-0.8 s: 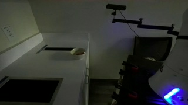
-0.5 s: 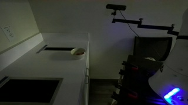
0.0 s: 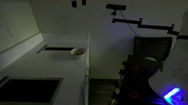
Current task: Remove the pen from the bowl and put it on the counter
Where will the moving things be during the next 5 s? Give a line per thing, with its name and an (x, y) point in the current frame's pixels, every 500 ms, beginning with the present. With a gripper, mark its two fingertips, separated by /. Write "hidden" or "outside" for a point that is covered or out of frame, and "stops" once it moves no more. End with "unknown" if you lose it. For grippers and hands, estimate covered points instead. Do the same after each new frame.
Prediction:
red pen: (79, 54) (79, 54) (79, 54) (79, 54) (79, 54) (79, 54) (79, 54) (79, 53) (77, 48) (75, 44) (68, 48)
gripper: (83, 5)/(74, 8) (83, 34)/(75, 38) (82, 44)/(75, 49) (83, 49)/(79, 51) (84, 50)/(80, 52) (83, 51)/(81, 53) (83, 53)/(81, 54) (82, 53)/(81, 54) (82, 52)/(81, 53) (80, 44)/(78, 45) (68, 46)/(67, 47)

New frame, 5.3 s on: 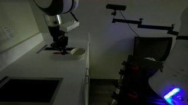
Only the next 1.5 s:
red pen: (61, 53) (64, 61) (66, 69) (68, 74)
gripper: (65, 53)/(63, 54) (68, 63)/(67, 65) (70, 59)/(65, 66) unknown

